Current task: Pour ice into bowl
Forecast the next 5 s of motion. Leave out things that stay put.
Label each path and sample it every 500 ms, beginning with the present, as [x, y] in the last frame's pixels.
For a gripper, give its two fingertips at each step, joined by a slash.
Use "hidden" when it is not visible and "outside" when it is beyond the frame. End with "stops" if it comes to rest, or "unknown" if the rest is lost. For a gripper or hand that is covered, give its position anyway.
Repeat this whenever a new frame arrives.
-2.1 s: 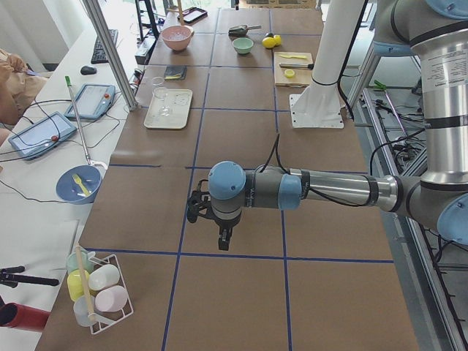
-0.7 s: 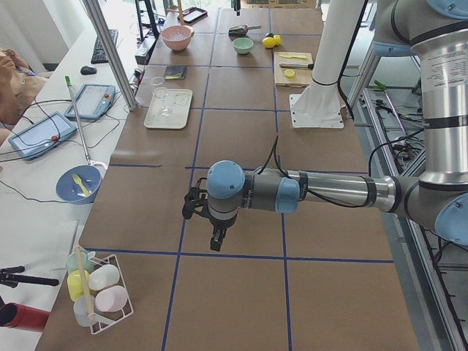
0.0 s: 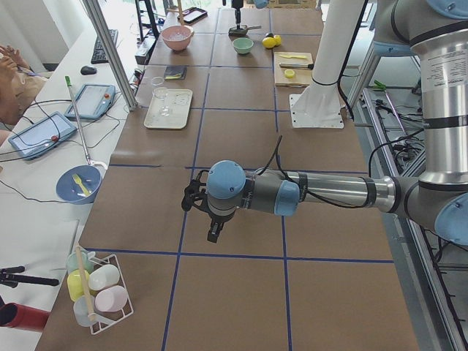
green bowl: [243, 46] [243, 46] [243, 46] [242, 47] [241, 47] [238, 69] [235, 95] [233, 114] [232, 118] [232, 123] [232, 124]
robot's left gripper: [215, 235]/[224, 210] [214, 230]/[224, 205] [213, 229]/[224, 205] [213, 229]/[223, 204] [212, 226]/[223, 202] [208, 215]/[222, 193] [201, 210]/[220, 191] [200, 200]/[216, 180] [206, 197]/[215, 175] [207, 198]/[212, 175] [219, 198]/[223, 177]
robot's right gripper: [240, 28]/[239, 24] [244, 41]/[244, 36] [246, 45]/[246, 40] [246, 45]/[246, 44] [243, 45]/[243, 45] [234, 54]/[234, 54] [242, 88]/[242, 88] [239, 117]/[240, 116] [239, 122]/[240, 121] [233, 110]/[241, 109] [225, 89]/[234, 90]

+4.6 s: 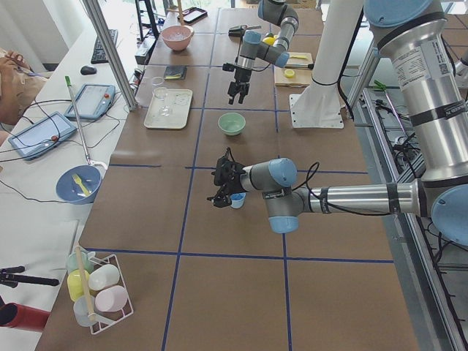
robot's left gripper: [209, 198]/[213, 175] [222, 198]/[225, 178] [235, 199]/[239, 181] [248, 199]/[251, 181] [250, 203]/[252, 185] [247, 203]/[249, 184] [246, 208]/[248, 190] [240, 208]/[241, 190] [238, 206]/[239, 189] [234, 208]/[235, 191] [231, 211]/[231, 193]
robot's right gripper: [232, 106]/[241, 105] [224, 88]/[233, 89] stops

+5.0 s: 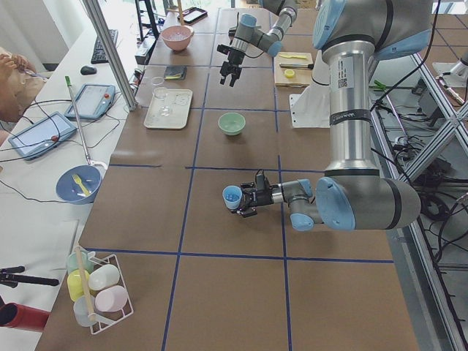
light blue cup: [233, 197] [231, 196] [229, 195] [227, 171] [225, 141] [224, 126] [224, 122] [224, 121] stops
robot's left gripper: [231, 211]/[231, 193] [227, 207]/[227, 190] [224, 205]/[224, 190] [219, 184]/[221, 172] [216, 145]/[221, 137] [216, 125]/[222, 122] [216, 121]/[223, 122] [217, 116]/[223, 123] [217, 118]/[224, 128] [219, 117]/[226, 128] [220, 115]/[227, 126]
robot's right gripper: [223, 85]/[232, 87] [223, 85]/[232, 87] [223, 85]/[232, 87] [223, 84]/[231, 86] [221, 82]/[230, 85] [219, 79]/[228, 81] stops

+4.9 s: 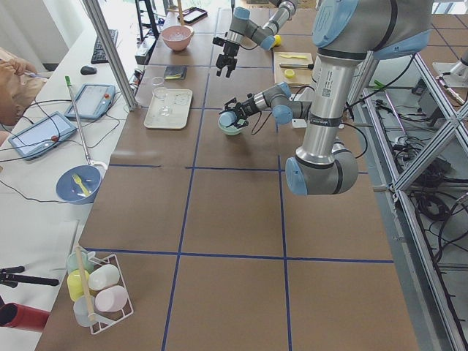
light blue cup: [227, 119] [229, 121] [231, 124] [235, 131] [234, 147] [233, 163] [232, 182] [230, 190] [229, 194] [232, 198] [235, 202]
robot's left gripper: [220, 115]/[226, 127] [221, 114]/[228, 125] [223, 121]/[231, 128] [227, 135]/[233, 135] [229, 144]/[232, 139] [229, 162]/[229, 153] [228, 192]/[228, 180] [225, 203]/[225, 190] [224, 203]/[224, 190] [225, 210]/[225, 194] [230, 217]/[231, 199]
robot's right gripper: [219, 76]/[228, 78] [220, 77]/[228, 78] [220, 77]/[228, 78] [220, 76]/[229, 78] [221, 75]/[230, 76] [226, 76]/[234, 78] [228, 79]/[236, 81] [230, 81]/[238, 82] stops

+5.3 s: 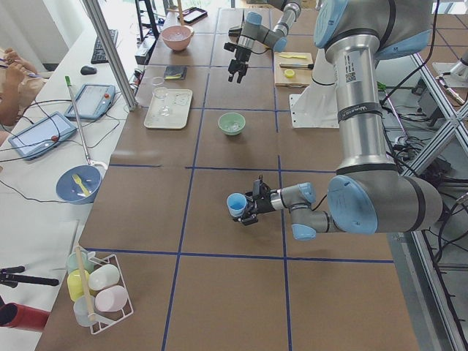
green bowl: [232, 124] [232, 124] [232, 124] [232, 124] [232, 124] [232, 124] [230, 114] [228, 100] [227, 86] [233, 73] [237, 62]
robot's left gripper: [234, 219]/[236, 202] [241, 216]/[248, 200] [250, 217]/[260, 202] [248, 225]/[262, 212] [241, 229]/[256, 217] [239, 228]/[254, 216] [238, 230]/[253, 218] [238, 232]/[253, 220] [238, 242]/[253, 228] [218, 248]/[232, 230] [204, 243]/[218, 225]
robot's right gripper: [231, 82]/[239, 83] [231, 82]/[239, 84] [238, 89]/[246, 90] [240, 108]/[247, 105] [239, 118]/[246, 113] [239, 121]/[244, 116] [238, 116]/[238, 115] [232, 101]/[232, 101] [233, 78]/[234, 78] [237, 65]/[238, 65] [241, 56]/[241, 56]

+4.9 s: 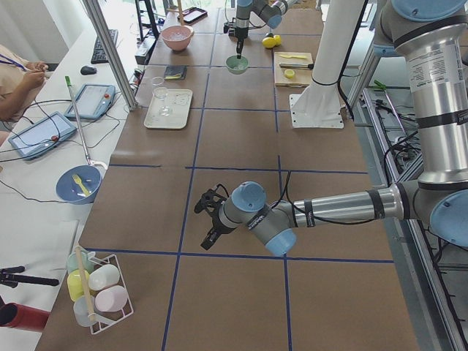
green bowl: [237, 64] [239, 58] [241, 51] stops
robot's left gripper: [205, 244]/[219, 225] [204, 245]/[217, 225] [202, 241]/[216, 222] [201, 237]/[215, 217] [202, 234]/[215, 215] [201, 234]/[215, 214] [202, 234]/[216, 214] [210, 231]/[223, 210] [212, 237]/[224, 215] [207, 245]/[218, 220] [217, 253]/[225, 227]
robot's right gripper: [240, 59]/[240, 59] [241, 47]/[241, 47] [242, 43]/[242, 42] [243, 43]/[243, 43] [241, 45]/[241, 44] [241, 46]/[241, 46] [239, 45]/[239, 42] [235, 28]/[236, 24] [241, 8]/[239, 3] [245, 6]/[243, 0] [245, 7]/[244, 2]

